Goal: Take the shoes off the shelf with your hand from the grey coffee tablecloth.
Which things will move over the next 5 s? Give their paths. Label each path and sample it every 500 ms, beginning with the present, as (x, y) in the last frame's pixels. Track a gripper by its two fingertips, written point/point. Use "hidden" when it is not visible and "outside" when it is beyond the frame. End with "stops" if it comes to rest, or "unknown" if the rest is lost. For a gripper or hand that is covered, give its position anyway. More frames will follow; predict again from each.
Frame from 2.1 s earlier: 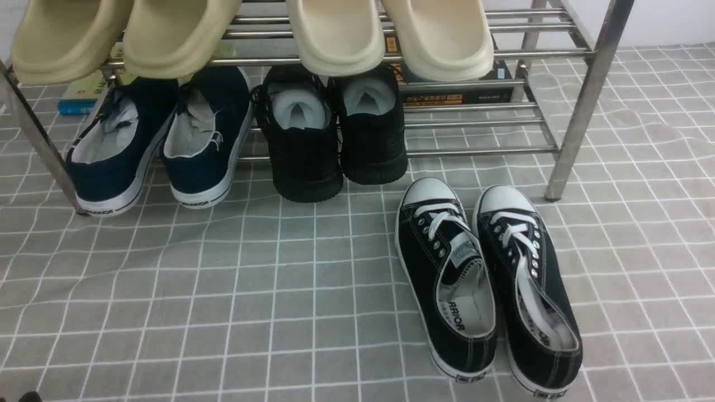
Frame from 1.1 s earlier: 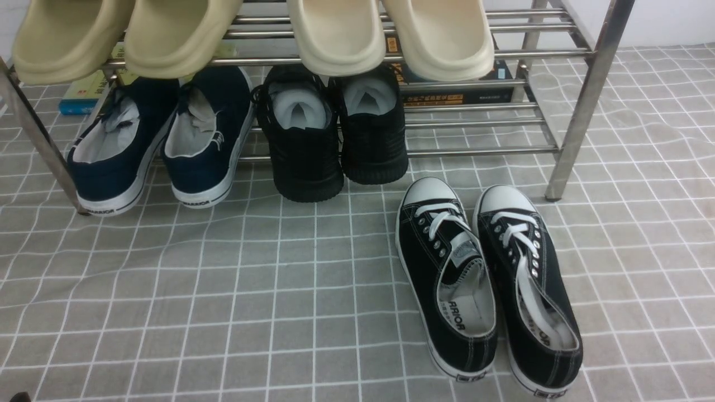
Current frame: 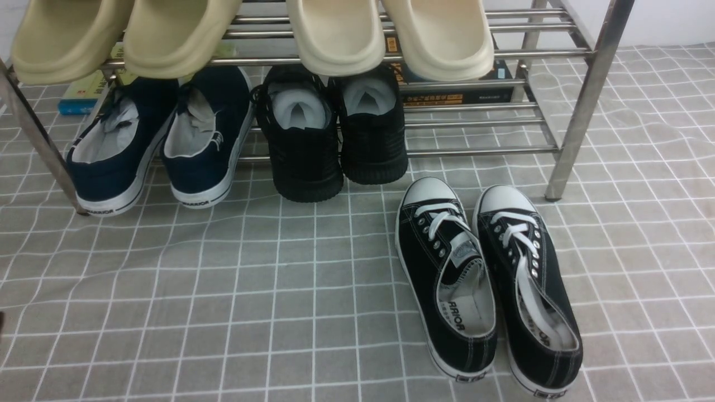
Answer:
navy canvas shoe: (121, 142) (121, 142) (122, 142) (123, 143) (122, 146) (114, 160) (109, 201) (114, 231) (115, 245) (117, 252) (117, 252)
robot's left gripper: outside (4, 312)/(4, 312) (12, 198)/(14, 197) (46, 162)/(79, 136) (77, 186)/(90, 176) (66, 180)/(71, 176) (47, 250)/(54, 246) (55, 284)/(62, 280) (38, 305)/(57, 296) (32, 278)/(77, 259) (85, 205)/(124, 191)

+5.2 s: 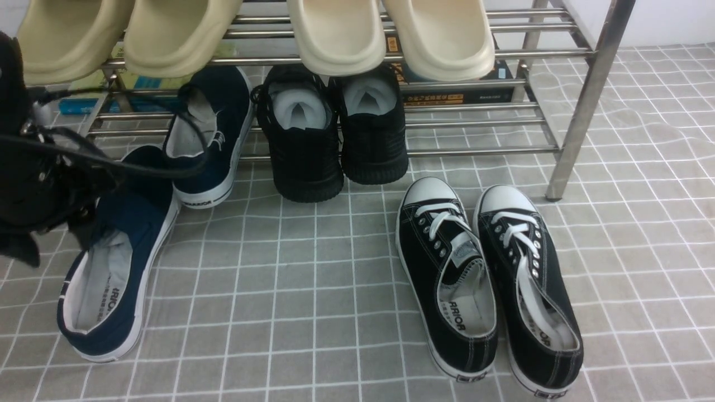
navy canvas shoe: (117, 252) (117, 252) (117, 252) (117, 252) (103, 275) (81, 312) stops
navy canvas shoe with white logo: (208, 135) (208, 135) (208, 135) (208, 135) (208, 135) (208, 135) (208, 135) (208, 135) (207, 139) (189, 180) (169, 256)
robot's left gripper: (37, 254)/(82, 242) (48, 304)/(60, 301) (31, 320)/(32, 319) (38, 301)/(84, 289) (56, 318)/(61, 317) (10, 346)/(18, 344) (9, 204)/(53, 191) (140, 163)/(170, 147) (168, 165)/(191, 155) (125, 191)/(129, 190) (104, 299)/(108, 297)

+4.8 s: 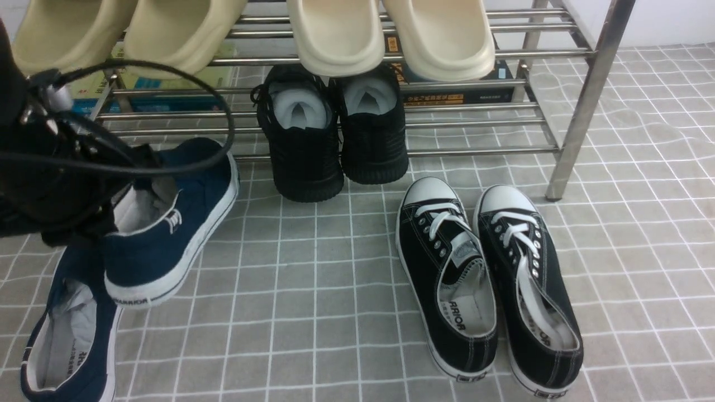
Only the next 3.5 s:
navy canvas shoe with white logo: (169, 222) (169, 307) stops
robot's left gripper: (105, 236)/(109, 235) (106, 354)/(111, 352) (67, 357)/(105, 343) (58, 326)/(58, 326) (36, 316)/(37, 316) (43, 363)/(45, 363) outside outside

